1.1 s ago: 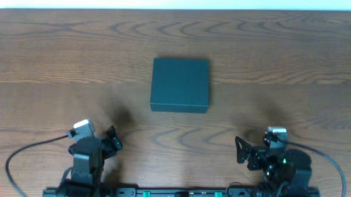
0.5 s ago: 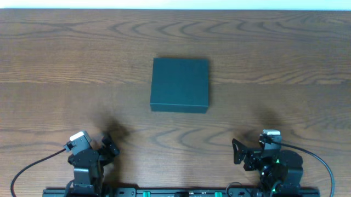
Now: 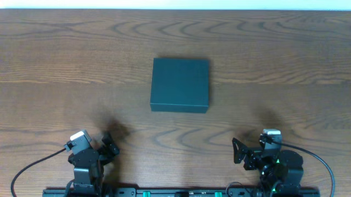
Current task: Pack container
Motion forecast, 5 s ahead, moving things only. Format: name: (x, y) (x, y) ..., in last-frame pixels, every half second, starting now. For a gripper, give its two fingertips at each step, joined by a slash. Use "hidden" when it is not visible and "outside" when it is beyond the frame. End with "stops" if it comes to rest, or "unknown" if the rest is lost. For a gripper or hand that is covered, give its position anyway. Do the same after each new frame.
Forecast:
left gripper: (108, 131)/(76, 141) (115, 132)/(82, 137) (114, 124)/(82, 131) (105, 106)/(77, 114) (104, 105)/(76, 115) (106, 107)/(76, 118) (104, 108)/(74, 118) (93, 106)/(65, 119) (85, 106)/(58, 121) stops
right gripper: (233, 138)/(265, 134) (233, 138)/(265, 134) (238, 127)/(271, 124) (251, 111)/(286, 107) (252, 111)/(287, 109) (251, 114)/(285, 111) (250, 114)/(284, 112) (254, 111)/(289, 109) stops

